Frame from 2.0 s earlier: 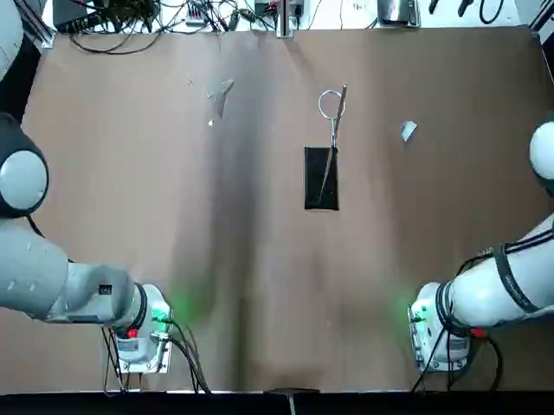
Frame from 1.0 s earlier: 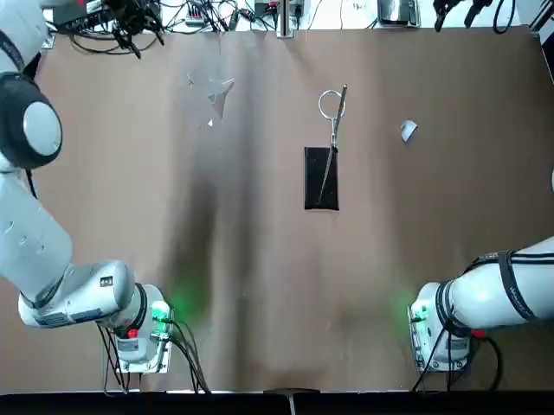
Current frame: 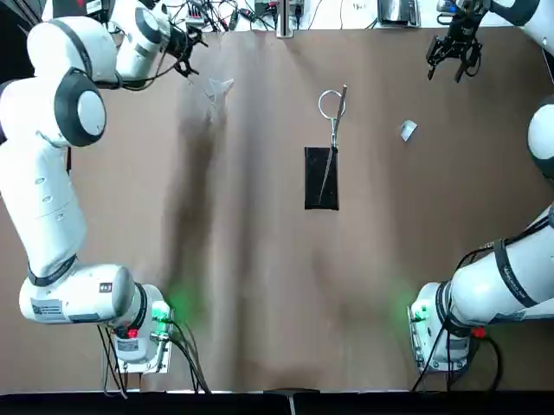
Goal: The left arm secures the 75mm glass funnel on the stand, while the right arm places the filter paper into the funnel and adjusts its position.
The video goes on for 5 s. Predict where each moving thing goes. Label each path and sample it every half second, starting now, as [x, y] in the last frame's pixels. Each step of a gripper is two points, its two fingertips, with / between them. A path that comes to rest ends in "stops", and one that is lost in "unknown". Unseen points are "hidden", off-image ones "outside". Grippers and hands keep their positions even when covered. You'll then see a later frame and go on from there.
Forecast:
clear glass funnel: [220, 94] [220, 94] [221, 92] [222, 89] [219, 57] [216, 52] [221, 64] [241, 69] [247, 64] [249, 60] [251, 57]
left gripper: [198, 74]/[208, 47] [203, 83]/[212, 56] [208, 81]/[215, 62] [212, 73]/[216, 67] [208, 44]/[212, 41] [209, 41]/[213, 39] [220, 51]/[223, 49] [240, 59]/[244, 56] [245, 55]/[250, 53] [247, 50]/[251, 47] [249, 45]/[253, 42]
right gripper: [429, 80]/[457, 82] [426, 83]/[453, 89] [422, 91]/[446, 99] [417, 101]/[439, 111] [412, 102]/[430, 115] [410, 105]/[423, 117] [404, 108]/[414, 120] [403, 113]/[411, 122] [404, 117]/[409, 121] [403, 116]/[406, 119] [400, 113]/[403, 115]

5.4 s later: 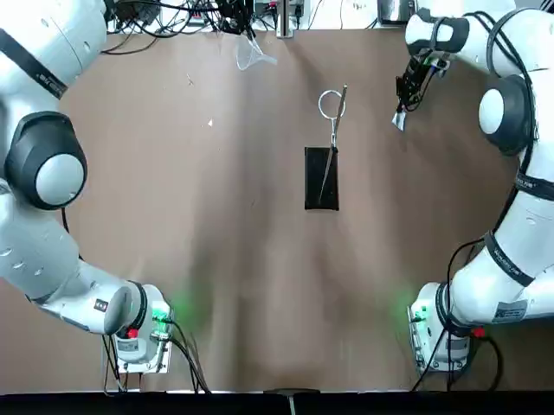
clear glass funnel: [253, 54] [254, 54] [254, 54] [255, 54] [257, 54] [261, 59] [276, 54] [297, 43] [310, 40] [324, 50] [331, 65]
white folded filter paper: [399, 120] [405, 103] stops
left gripper: [251, 41]/[255, 37] [253, 41]/[256, 38] [253, 41]/[256, 39] [253, 42]/[256, 39] [253, 43]/[256, 40] [257, 49]/[260, 45] [272, 47]/[276, 43] [291, 41]/[295, 37] [303, 41]/[308, 38] [317, 57]/[322, 54] [323, 73]/[328, 71]
right gripper: [397, 111]/[400, 112] [404, 94]/[406, 95] [403, 89]/[406, 90] stops

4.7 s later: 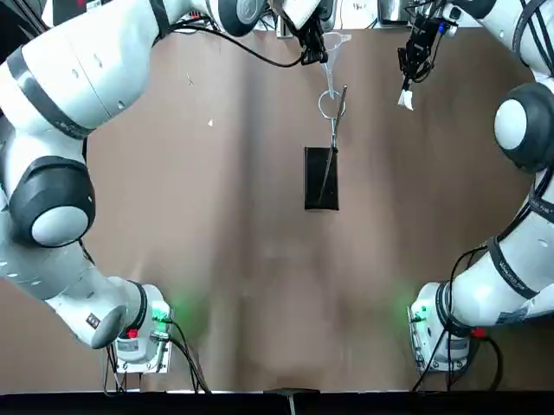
clear glass funnel: [329, 54] [331, 70] [334, 86] [334, 96] [333, 104] stops
white folded filter paper: [405, 99] [406, 99] [406, 99] [406, 99] [401, 93] [381, 77] [353, 79] [339, 89] [339, 96] [336, 97] [334, 98]
left gripper: [322, 63]/[327, 61] [323, 79]/[328, 76] [324, 94]/[330, 92] [324, 103]/[331, 101] [320, 106]/[329, 105] [308, 98]/[317, 97] [274, 68]/[279, 68] [229, 53]/[241, 53] [182, 40]/[207, 47] [155, 39]/[183, 46] [136, 39]/[165, 45]
right gripper: [403, 89]/[406, 91] [403, 89]/[406, 91] [403, 89]/[407, 91] [403, 89]/[407, 91] [398, 82]/[402, 84] [379, 64]/[383, 66] [352, 66]/[356, 68] [337, 80]/[340, 81] [335, 89]/[338, 90] [331, 89]/[336, 91] [327, 90]/[337, 95]

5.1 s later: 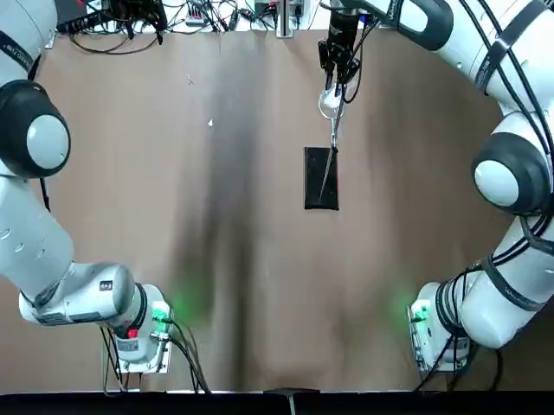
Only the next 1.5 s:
left gripper: [132, 39]/[160, 45] [119, 33]/[150, 37] [107, 28]/[139, 25] [106, 27]/[138, 23]
right gripper: [326, 90]/[337, 96] [327, 83]/[338, 89] [348, 56]/[360, 65] [389, 44]/[403, 52]

